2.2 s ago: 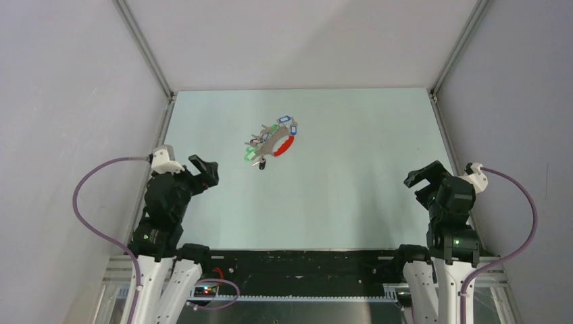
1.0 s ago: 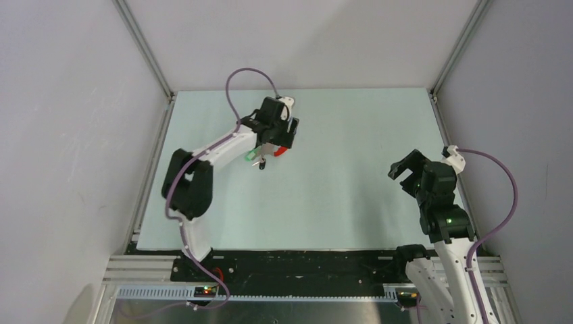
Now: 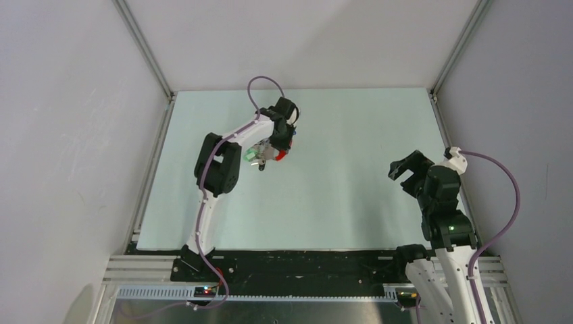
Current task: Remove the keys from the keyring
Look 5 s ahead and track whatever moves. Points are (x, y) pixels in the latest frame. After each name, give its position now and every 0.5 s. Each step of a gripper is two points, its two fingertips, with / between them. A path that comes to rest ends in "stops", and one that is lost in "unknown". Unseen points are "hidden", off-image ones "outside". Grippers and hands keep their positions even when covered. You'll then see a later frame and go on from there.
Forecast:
metal keyring with red handle and tagged keys: (270, 148) (276, 155) (276, 155) (275, 158) (271, 175) (276, 183) (290, 179) (288, 181) (297, 178) (307, 150) (302, 112)
robot's left gripper: (284, 152)/(286, 153) (279, 194)/(280, 195) (250, 154)/(271, 156) (261, 166)/(267, 166) (263, 183)/(263, 183) (276, 172)/(276, 172) (287, 161)/(287, 161) (286, 162)/(286, 162) (258, 155)/(279, 165) (250, 152)/(272, 167) (237, 151)/(259, 168)
robot's right gripper: (393, 164)/(415, 179) (390, 165)/(412, 179) (383, 167)/(405, 179) (385, 167)/(407, 179) (380, 168)/(401, 179) (333, 183)/(352, 182) (302, 195)/(315, 178) (299, 180)/(304, 172) (310, 179)/(310, 179) (317, 153)/(317, 153) (311, 114)/(311, 114)

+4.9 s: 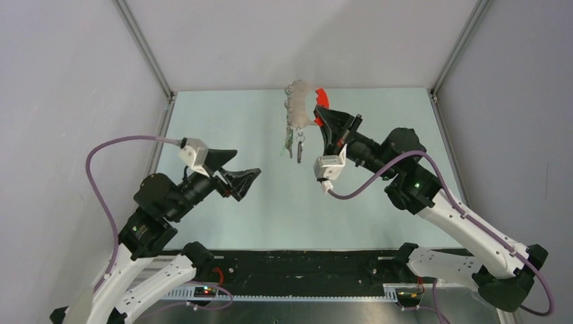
metal keyring with red handle and tagged keys: (303, 111) (303, 106) (305, 103) (305, 101) (304, 100) (303, 100) (304, 106) (297, 165) (282, 170) (288, 180) (279, 183)
robot's left gripper: (239, 151)/(261, 168) (244, 150)/(265, 167) (260, 145)/(279, 160) (287, 142)/(303, 161) (286, 127)/(304, 143) (288, 120)/(303, 132) (293, 129)/(293, 129) (281, 160)/(281, 160) (268, 158)/(268, 158) (270, 164)/(270, 164) (273, 164)/(273, 164)
robot's right gripper: (314, 110)/(314, 110) (318, 104)/(318, 104) (318, 103)/(318, 102) (316, 99)/(316, 99) (315, 99)/(315, 99) (314, 100)/(314, 100) (317, 105)/(318, 105) (310, 155)/(311, 147) (307, 192)/(310, 174) (292, 170)/(296, 157) (282, 176)/(284, 168)

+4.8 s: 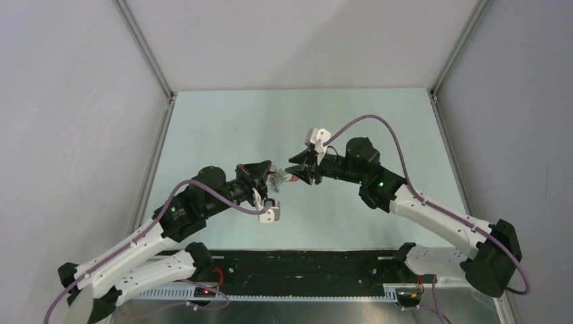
metal keyring with red handle and tagged keys: (279, 179) (279, 191) (287, 191) (286, 191) (286, 193) (285, 197) (285, 192) (288, 159) (288, 130) (284, 123) (283, 124)
robot's left gripper: (271, 165)/(271, 165) (275, 164)/(275, 164) (277, 168)/(277, 168) (276, 169)/(276, 169) (276, 168)/(276, 168) (275, 175)/(275, 175) (274, 176)/(274, 176) (264, 168)/(272, 186) (267, 159)/(278, 177) (266, 154)/(276, 170) (273, 148)/(283, 163)
robot's right gripper: (285, 169)/(288, 161) (285, 184)/(287, 176) (286, 180)/(288, 170) (280, 179)/(281, 176) (284, 191)/(287, 177) (297, 191)/(301, 167) (286, 190)/(286, 190) (296, 156)/(296, 156) (289, 132)/(289, 132) (285, 129)/(285, 129) (283, 130)/(283, 130)

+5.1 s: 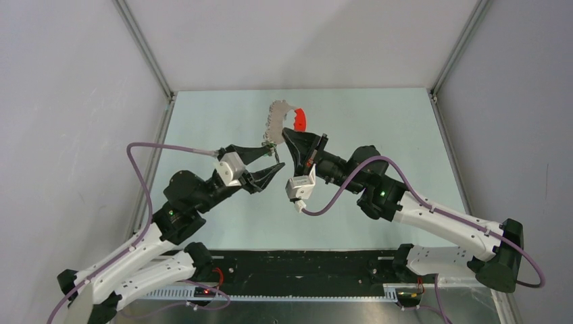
metal keyring with red handle and tagged keys: (282, 124) (282, 124) (283, 124) (283, 124) (283, 124) (283, 124) (284, 133) (273, 158) (256, 183) (272, 182) (275, 165)
robot's left gripper: (274, 147)/(284, 161) (279, 149)/(282, 154) (277, 152)/(278, 153) (277, 152)/(281, 157) (279, 153)/(282, 158) (282, 151)/(286, 158) (284, 153)/(284, 153) (268, 155)/(268, 155) (253, 152)/(253, 152) (269, 152)/(269, 152) (269, 125)/(269, 125)
robot's right gripper: (282, 131)/(282, 131) (282, 132)/(282, 132) (283, 130)/(283, 130) (283, 130)/(283, 130) (283, 131)/(283, 130) (282, 132)/(282, 132) (283, 131)/(283, 131) (287, 156)/(292, 136) (302, 187)/(307, 168) (307, 156)/(312, 148) (328, 133)/(334, 129)

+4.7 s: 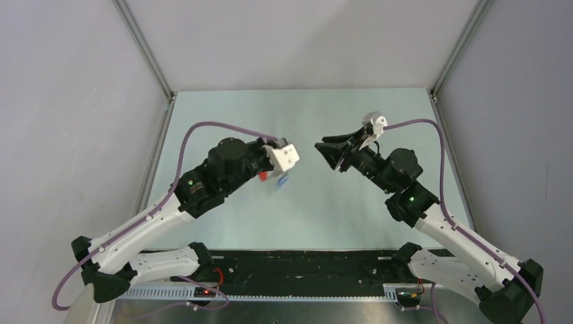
metal keyring with red handle and tagged keys: (274, 166) (275, 163) (277, 144) (290, 158) (285, 181) (284, 178) (285, 176) (285, 175) (286, 173) (287, 173) (288, 177)
robot's left gripper: (275, 139)/(275, 139) (274, 124)/(274, 124) (280, 126)/(280, 126) (285, 143)/(285, 143) (285, 148)/(285, 148) (284, 153)/(284, 153) (283, 155)/(283, 155) (285, 152)/(285, 152) (288, 151)/(288, 151) stops
robot's right gripper: (317, 143)/(323, 137) (324, 134)/(331, 128) (308, 136)/(312, 129) (303, 136)/(307, 128) (303, 145)/(307, 134) (292, 159)/(293, 149) (290, 157)/(291, 150) (288, 158)/(289, 151) (289, 157)/(289, 150) (289, 159)/(289, 151) (291, 153)/(291, 153)

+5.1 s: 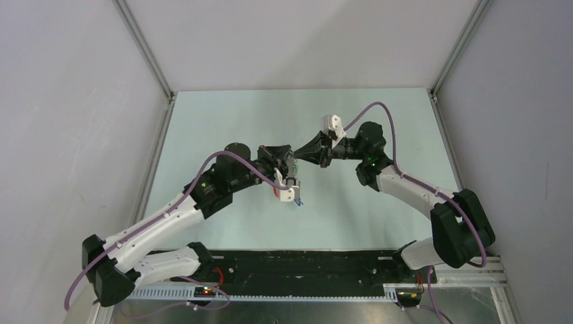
metal keyring with red handle and tagged keys: (287, 179) (288, 172) (294, 177) (295, 177) (294, 176) (295, 177) (295, 176) (297, 174) (301, 173) (304, 171) (281, 179)

